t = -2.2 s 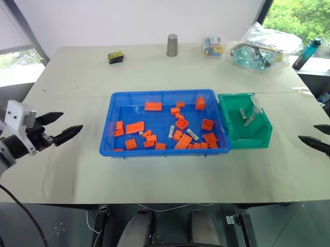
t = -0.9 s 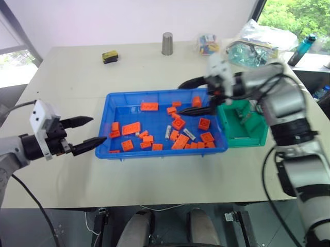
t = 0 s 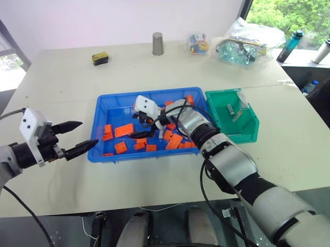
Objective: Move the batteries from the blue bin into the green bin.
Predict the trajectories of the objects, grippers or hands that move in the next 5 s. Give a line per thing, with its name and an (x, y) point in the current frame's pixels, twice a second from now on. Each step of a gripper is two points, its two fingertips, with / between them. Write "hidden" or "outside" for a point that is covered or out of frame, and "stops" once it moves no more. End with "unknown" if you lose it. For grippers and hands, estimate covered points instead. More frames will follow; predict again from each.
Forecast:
grey battery: (130, 134) (129, 135) (128, 133) (128, 132) (127, 130) (129, 131) (129, 131) (128, 132) (172, 115) (235, 107) hidden
long orange brick: (124, 130) (122, 131) (119, 128) (116, 124) (112, 120) (112, 120) (112, 120) (112, 120) (115, 119) (119, 118) (121, 118)
narrow orange brick: (107, 137) (106, 138) (106, 141) (107, 145) (107, 149) (107, 149) (107, 149) (107, 149) (110, 148) (113, 146) (115, 146)
left gripper: (82, 123)/(99, 140) (83, 120)/(100, 137) (85, 120)/(101, 137) (88, 120)/(103, 138) (90, 120)/(104, 139) (91, 122)/(105, 140) (94, 121)/(107, 140) (96, 120)/(109, 139) (111, 116)/(121, 136) (129, 112)/(138, 134) (131, 113)/(139, 135)
right gripper: (132, 116)/(128, 136) (130, 116)/(126, 133) (128, 119)/(125, 134) (127, 121)/(123, 134) (125, 122)/(122, 134) (129, 115)/(125, 131) (128, 115)/(126, 131) (125, 124)/(124, 134) (173, 114)/(171, 118) (235, 106)/(233, 109) (196, 103)/(191, 116)

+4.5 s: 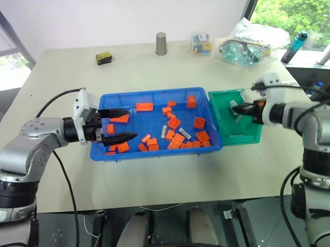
grey battery: (235, 107) hidden hidden hidden hidden hidden (232, 118) (230, 118) hidden hidden hidden
grey battery: (164, 132) (166, 132) (166, 131) (165, 131) (165, 131) (196, 114) (228, 110) (232, 133) (234, 135) stops
grey battery: (185, 134) (187, 134) (187, 134) (187, 134) (188, 135) (190, 135) (190, 135) (190, 135) (192, 135) stops
square orange brick: (174, 123) (175, 124) (176, 124) hidden hidden hidden (182, 125) stops
left gripper: (129, 112)/(138, 134) (131, 113)/(139, 135) (133, 115)/(141, 137) (133, 116)/(142, 139) (133, 115)/(142, 138) (136, 115)/(144, 137) (139, 114)/(147, 137) (140, 114)/(147, 137) (138, 115)/(146, 138) (138, 114)/(145, 137) (138, 113)/(146, 135)
right gripper: (235, 106)/(233, 109) (196, 103)/(191, 116) (169, 111)/(164, 129) (165, 123)/(161, 140) (166, 128)/(162, 139) (197, 112)/(191, 119) (230, 93)/(219, 103) (218, 102)/(206, 119) (194, 121)/(188, 137) (192, 128)/(189, 135) (194, 134)/(191, 138)

